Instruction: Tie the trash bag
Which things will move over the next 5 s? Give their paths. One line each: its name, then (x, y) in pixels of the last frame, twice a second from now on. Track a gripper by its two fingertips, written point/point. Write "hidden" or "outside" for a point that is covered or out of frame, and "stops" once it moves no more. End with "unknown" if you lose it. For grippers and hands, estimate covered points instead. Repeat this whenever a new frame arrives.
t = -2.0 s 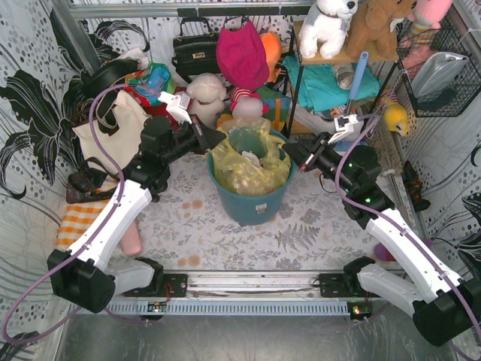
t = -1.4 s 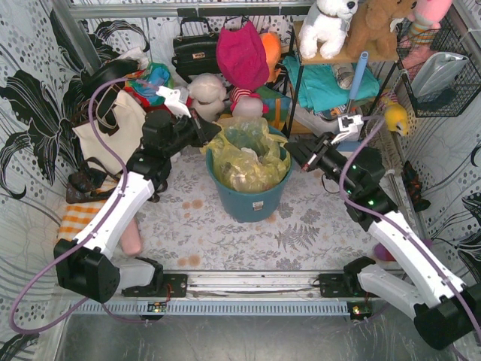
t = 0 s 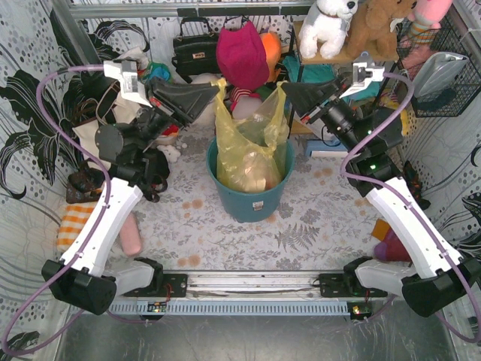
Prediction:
robot's left gripper: (216, 84)/(216, 84) (218, 82)/(223, 94) (212, 92)/(223, 97) (225, 100)/(233, 105) (237, 103)/(240, 106) (244, 114)/(247, 119) (240, 121)/(245, 128) (234, 124)/(241, 132) (217, 126)/(230, 133) (205, 129)/(220, 137) (223, 139)/(232, 146)
robot's right gripper: (284, 83)/(284, 83) (280, 83)/(290, 76) (277, 95)/(294, 90) (264, 102)/(274, 99) (254, 98)/(256, 97) (256, 95)/(256, 95) (257, 97)/(257, 97) stops

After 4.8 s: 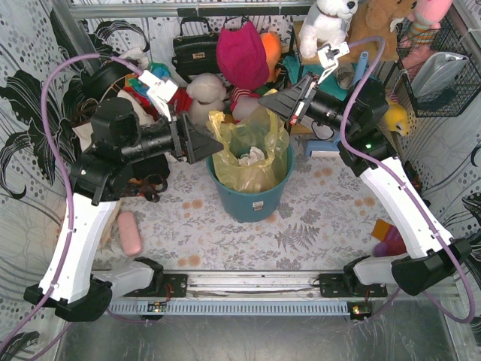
yellow trash bag: (251, 149) (251, 147) (249, 141) (254, 145) (259, 137) (261, 134) (262, 136) (262, 136) (262, 136) (262, 130) (247, 134)
teal plastic bin: (250, 173) (250, 172) (250, 170) (254, 172) (258, 169) (264, 166) (268, 164) (268, 164) (268, 164) (267, 163) (247, 168)
robot's left gripper: (212, 138)/(224, 146) (232, 123)/(240, 129) (230, 86)/(235, 98) (215, 72)/(223, 82) (225, 51)/(227, 57) (218, 76)/(219, 85) (223, 82)/(228, 86) (221, 75)/(228, 79) (233, 93)/(237, 100) (235, 60)/(233, 72) (217, 71)/(217, 89)
robot's right gripper: (260, 98)/(260, 98) (258, 103)/(259, 102) (251, 76)/(252, 74) (279, 76)/(281, 74) (278, 58)/(281, 56) (279, 85)/(283, 84) (280, 100)/(286, 99) (278, 91)/(284, 91) (277, 93)/(283, 92) (270, 60)/(274, 58) (270, 68)/(274, 66)

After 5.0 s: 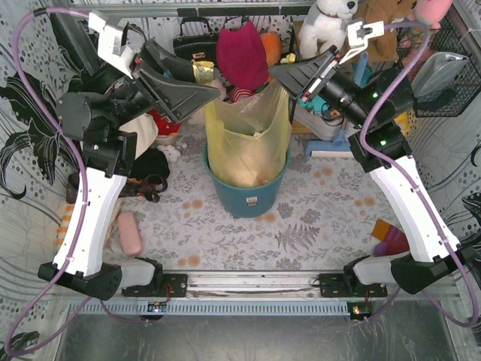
teal plastic bin: (247, 168) (248, 168) (253, 166) (258, 163) stops
robot's left gripper: (217, 70)/(217, 88) (223, 62)/(229, 70) (226, 70)/(231, 76) (226, 50)/(230, 56) (222, 73)/(231, 78) (204, 80)/(219, 86) (213, 73)/(219, 85) (263, 88)/(273, 97) (260, 84)/(273, 90) (262, 82)/(275, 88) (269, 78)/(283, 89)
robot's right gripper: (271, 67)/(275, 64) (265, 60)/(269, 58) (264, 68)/(268, 67) (269, 57)/(273, 55) (271, 79)/(279, 77) (285, 81)/(298, 80) (288, 78)/(298, 77) (284, 67)/(294, 66) (285, 62)/(293, 61) (288, 64)/(288, 64) (290, 61)/(290, 61)

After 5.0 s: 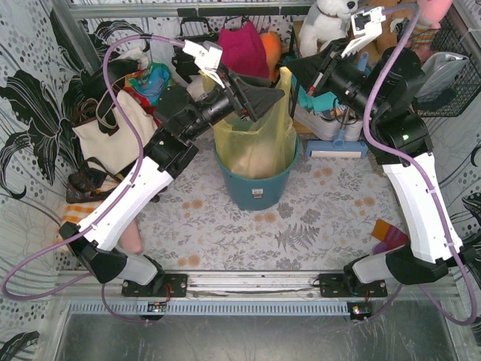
yellow trash bag: (253, 129) (253, 130) (253, 130) (252, 130) (252, 130) (252, 130) (250, 135) (250, 138) stops
robot's left gripper: (269, 79)/(283, 89) (276, 77)/(289, 95) (288, 75)/(294, 84) (289, 76)/(293, 83) (286, 80)/(291, 89) (290, 83)/(290, 84) (287, 94)/(287, 94) (283, 113)/(283, 113) (276, 126)/(276, 126) stops
robot's right gripper: (289, 61)/(289, 61) (288, 67)/(288, 67) (286, 75)/(286, 75) (287, 76)/(287, 76) (288, 76)/(288, 76) (287, 77)/(287, 77) (287, 76)/(289, 75) (252, 73)/(260, 65) (224, 92)/(229, 77) (212, 95)/(215, 78) (211, 91)/(212, 72)

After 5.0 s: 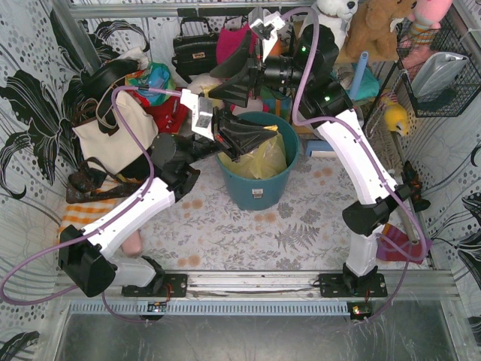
robot's left gripper: (276, 129)/(276, 129) (277, 129)/(277, 129) (275, 120)/(275, 120) (274, 118)/(274, 118) (275, 119)/(275, 119) stops
robot's right gripper: (210, 91)/(211, 73) (208, 80)/(208, 80) (228, 76)/(228, 76) (243, 85)/(245, 83) (231, 95)/(241, 70) (220, 99)/(222, 80) (225, 100)/(226, 84) (231, 94)/(232, 79) (229, 90)/(230, 78) (227, 89)/(227, 79) (225, 80)/(225, 80)

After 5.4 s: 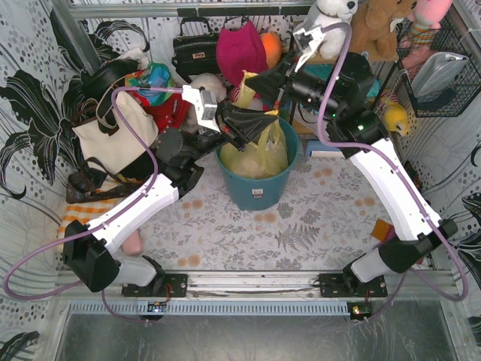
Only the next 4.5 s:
robot's left gripper: (276, 112)/(276, 112) (271, 101)/(271, 101) (263, 91)/(263, 91) (263, 91)/(263, 91) (263, 91)/(263, 91) (269, 93)/(269, 93) (274, 102)/(278, 106) (231, 87)/(247, 90) (238, 117)/(248, 116) (253, 123)/(257, 123)
robot's right gripper: (247, 79)/(247, 79) (274, 99)/(274, 99) (277, 112)/(277, 112) (256, 128)/(256, 128) (244, 141)/(244, 141) (244, 144)/(244, 144) (253, 140)/(253, 140) stops

